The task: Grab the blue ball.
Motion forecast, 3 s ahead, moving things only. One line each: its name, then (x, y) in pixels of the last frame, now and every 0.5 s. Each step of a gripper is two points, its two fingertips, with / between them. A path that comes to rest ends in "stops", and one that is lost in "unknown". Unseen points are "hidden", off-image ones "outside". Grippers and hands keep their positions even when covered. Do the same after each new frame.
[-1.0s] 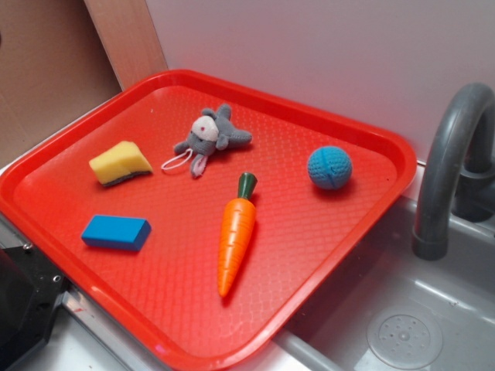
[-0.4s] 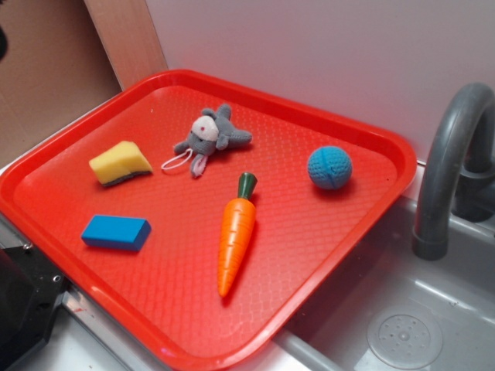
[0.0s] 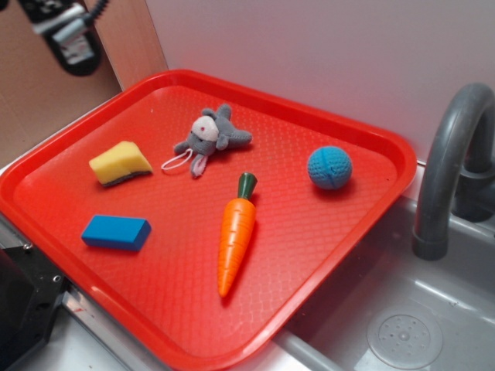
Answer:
blue ball: (329, 168) (329, 168) (329, 168) hidden hidden (212, 107) (101, 60)
black robot gripper: (19, 5)/(84, 71) (152, 57)/(216, 130) (239, 104)/(297, 177) (270, 129)/(323, 197) (300, 154)/(349, 217) (208, 112)/(253, 146) (77, 61)/(130, 82)

